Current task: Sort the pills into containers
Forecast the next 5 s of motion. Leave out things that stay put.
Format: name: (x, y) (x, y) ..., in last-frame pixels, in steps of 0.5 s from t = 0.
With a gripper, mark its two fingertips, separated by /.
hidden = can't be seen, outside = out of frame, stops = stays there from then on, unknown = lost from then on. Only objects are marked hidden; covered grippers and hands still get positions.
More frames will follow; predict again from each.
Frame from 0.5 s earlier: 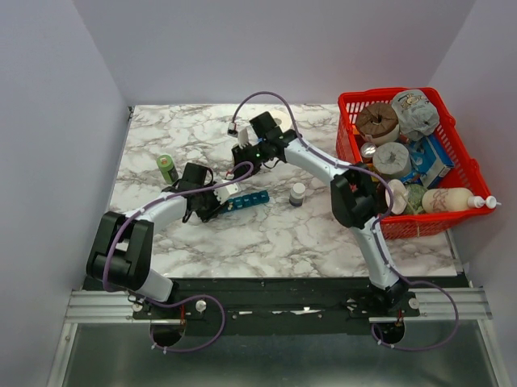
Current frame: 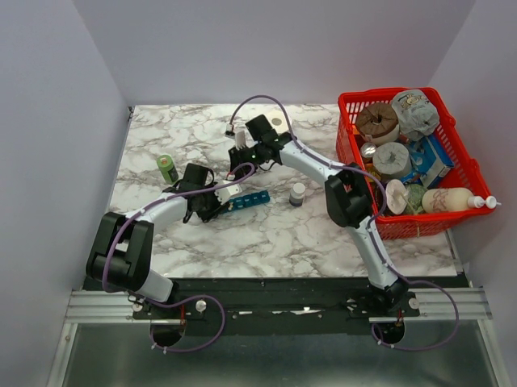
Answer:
robot's right gripper: (227, 184)/(229, 183) (227, 195)/(228, 194) (230, 200)/(231, 199) (230, 203)/(231, 202) (230, 204)/(231, 203) (228, 207)/(229, 206) (229, 205)/(229, 204) (229, 203)/(229, 203) (230, 204)/(231, 204) (236, 187)/(236, 187) (239, 201)/(239, 201)

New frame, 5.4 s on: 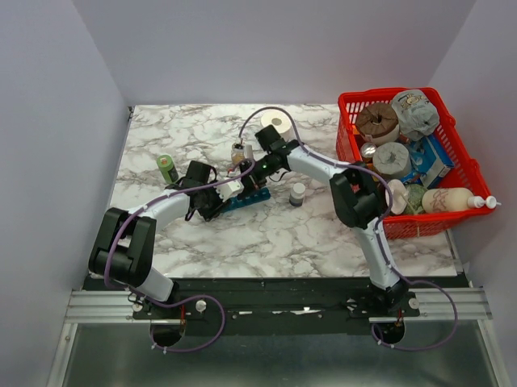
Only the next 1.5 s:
robot's left gripper: (213, 206)/(218, 214) (207, 198)/(220, 217) (182, 167)/(209, 179) (162, 160)/(193, 164)
robot's right gripper: (238, 199)/(238, 199) (243, 182)/(245, 179) (283, 153)/(297, 130) (315, 123)/(344, 110)

